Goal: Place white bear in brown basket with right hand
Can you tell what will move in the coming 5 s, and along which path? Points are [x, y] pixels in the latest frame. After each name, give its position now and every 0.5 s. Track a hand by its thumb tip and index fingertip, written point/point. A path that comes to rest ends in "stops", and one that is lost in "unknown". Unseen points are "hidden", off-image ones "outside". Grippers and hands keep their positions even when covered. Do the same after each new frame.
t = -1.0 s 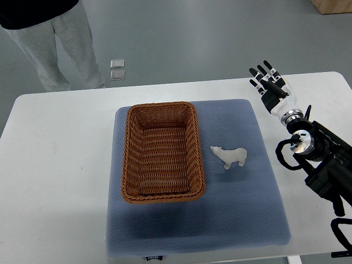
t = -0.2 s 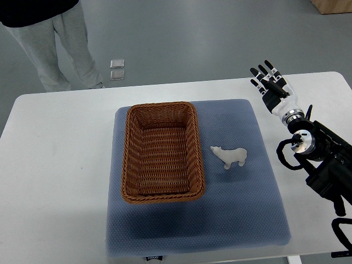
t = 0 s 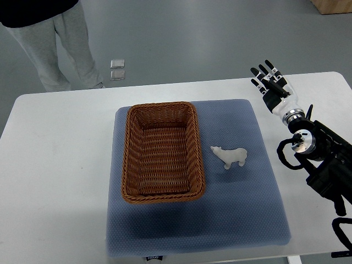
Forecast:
right robot hand: [263, 80]/[267, 61] [264, 79]/[267, 60] [274, 69]/[278, 47] [252, 67]/[263, 41] [235, 99]/[229, 65] [234, 133]/[213, 97] [243, 150]/[220, 119] [240, 164]/[215, 133] [240, 165]/[211, 139] [238, 163]/[216, 145] [235, 161]/[220, 146]

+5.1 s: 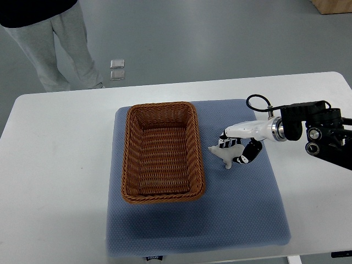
white toy bear: [228, 155] [230, 150] [205, 127] [181, 103] [167, 128] [172, 136] [172, 136] [168, 141] stops
right robot hand: [234, 160]/[221, 146] [235, 156]/[223, 142] [212, 134]/[198, 118] [189, 111]/[174, 94] [174, 135]/[160, 118] [179, 144]/[166, 129] [179, 144]/[166, 129] [178, 149]/[159, 130] [182, 144]/[159, 116] [194, 99]/[184, 63] [233, 55]/[236, 32]

